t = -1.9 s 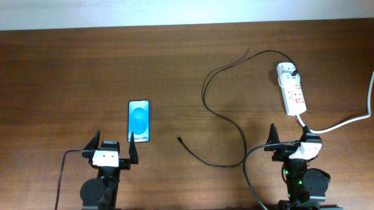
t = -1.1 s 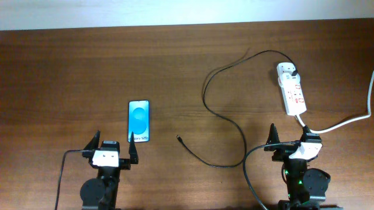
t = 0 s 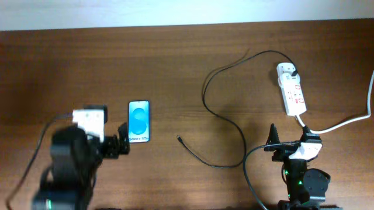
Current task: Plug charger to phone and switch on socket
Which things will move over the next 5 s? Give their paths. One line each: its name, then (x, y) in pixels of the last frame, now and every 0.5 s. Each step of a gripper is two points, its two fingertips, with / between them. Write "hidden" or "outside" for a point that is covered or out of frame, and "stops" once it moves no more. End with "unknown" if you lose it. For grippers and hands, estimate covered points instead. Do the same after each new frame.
blue Galaxy smartphone: (138, 121) (138, 121) (138, 121) (138, 121) (137, 120) (154, 132) (171, 132) (165, 112) (160, 104) (167, 94) (185, 100)
robot's left gripper: (90, 124)/(125, 125) (122, 119)/(148, 117) (127, 114)/(153, 113) (130, 120)/(148, 119) (128, 119)/(147, 117) (154, 134)/(172, 124) (174, 136)/(192, 123) (153, 105)/(174, 101) (149, 101)/(171, 96) (156, 92)/(176, 81) (174, 96)/(194, 85)
robot's right gripper: (273, 124)/(303, 126) (273, 124)/(303, 126) (273, 124)/(303, 126) (273, 124)/(304, 126) (273, 124)/(303, 126) (273, 124)/(304, 126) (273, 124)/(304, 126) (267, 126)/(297, 124) (233, 169)/(236, 152) (211, 126)/(221, 119) (187, 102)/(194, 99)

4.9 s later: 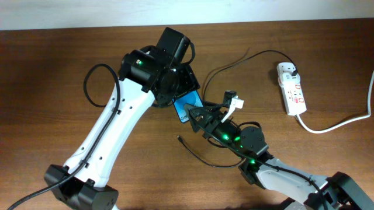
blue Galaxy smartphone: (185, 100) (186, 100) (187, 100) (190, 100) (190, 100) (189, 100) (165, 131) (168, 129) (171, 127) (169, 122) (169, 120)
robot's left gripper: (173, 96)/(194, 85) (174, 95)/(194, 84) (180, 95)/(200, 84) (178, 95)/(199, 84) (177, 95)/(198, 84) (163, 93)/(194, 78) (70, 177)/(95, 155) (146, 157)/(150, 129) (161, 128)/(163, 116) (167, 125)/(169, 113) (167, 120)/(168, 117)
robot's right gripper: (185, 105)/(194, 100) (186, 102)/(189, 101) (190, 98)/(192, 98) (191, 99)/(191, 99) (190, 99)/(191, 99) (191, 99)/(190, 99) (174, 134)/(174, 134) (177, 132)/(177, 133) (176, 130)/(176, 130) (174, 126)/(173, 126) (174, 123)/(174, 124)

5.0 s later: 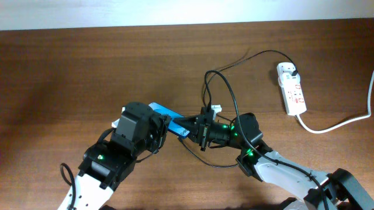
blue Galaxy smartphone: (169, 120) (166, 116) (159, 110) (133, 107) (130, 108) (132, 110) (132, 110) (132, 112) (135, 108) (137, 104) (137, 104)
black charging cable: (224, 117) (224, 117) (224, 117) (224, 117) (224, 117) (216, 117) (212, 118) (215, 120) (206, 118) (198, 114) (195, 111)
robot's left gripper: (167, 120)/(168, 117) (169, 116)/(169, 114) (160, 108)/(161, 107) (136, 107)/(137, 107) (132, 106)/(133, 106) (132, 109)/(133, 109) (135, 108)/(135, 108) (133, 110)/(134, 110) (136, 108)/(136, 108) (138, 102)/(138, 101) (138, 102)/(138, 101)
robot's right gripper: (174, 123)/(174, 124) (175, 120)/(174, 121) (174, 115)/(172, 135) (178, 137)/(193, 128) (183, 158)/(199, 142) (182, 151)/(183, 150) (176, 157)/(196, 146) (171, 159)/(180, 153) (167, 157)/(167, 157) (156, 150)/(156, 150) (150, 144)/(150, 144)

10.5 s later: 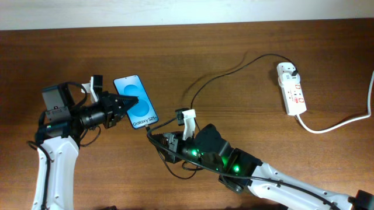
blue Galaxy smartphone: (136, 101) (137, 101) (138, 100) (144, 103) (147, 102) (146, 97) (147, 97) (148, 96) (157, 104) (170, 117) (171, 117)
black charging cable: (193, 106) (193, 106) (193, 105) (192, 104) (192, 104) (192, 102) (192, 102) (193, 103) (198, 111) (206, 123) (207, 123)
robot's left gripper: (137, 100)/(137, 99) (137, 100)/(137, 99) (139, 99)/(139, 98) (145, 100)/(145, 100) (150, 105)/(150, 105) (147, 94)/(147, 94) (151, 94)/(151, 94) (154, 97)/(154, 97) (157, 99)/(158, 99) (173, 117)/(174, 116) (171, 120)/(176, 116)
robot's right gripper: (150, 138)/(151, 138) (151, 140)/(151, 140) (151, 136)/(151, 136) (153, 133)/(153, 133) (154, 139)/(154, 139) (154, 134)/(160, 132) (158, 131)/(158, 131) (155, 133)/(158, 131) (186, 137)/(206, 130) (192, 143)/(213, 137) (193, 145)/(214, 137)

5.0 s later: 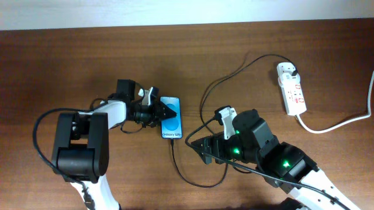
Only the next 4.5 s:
robot's left gripper: (171, 120)/(176, 116) (166, 123)/(173, 118) (162, 124)/(169, 119) (158, 125)/(167, 120) (153, 126)/(163, 121) (115, 134)/(133, 130) (65, 170)/(104, 161) (62, 174)/(102, 164) stops
robot's right gripper: (193, 145)/(214, 137) (193, 145)/(214, 137) (193, 145)/(214, 137) (193, 146)/(214, 138) (193, 146)/(215, 138) (199, 151)/(223, 143) (272, 125)/(302, 141) (299, 111)/(300, 111) (299, 88)/(299, 88) (301, 86)/(301, 86)

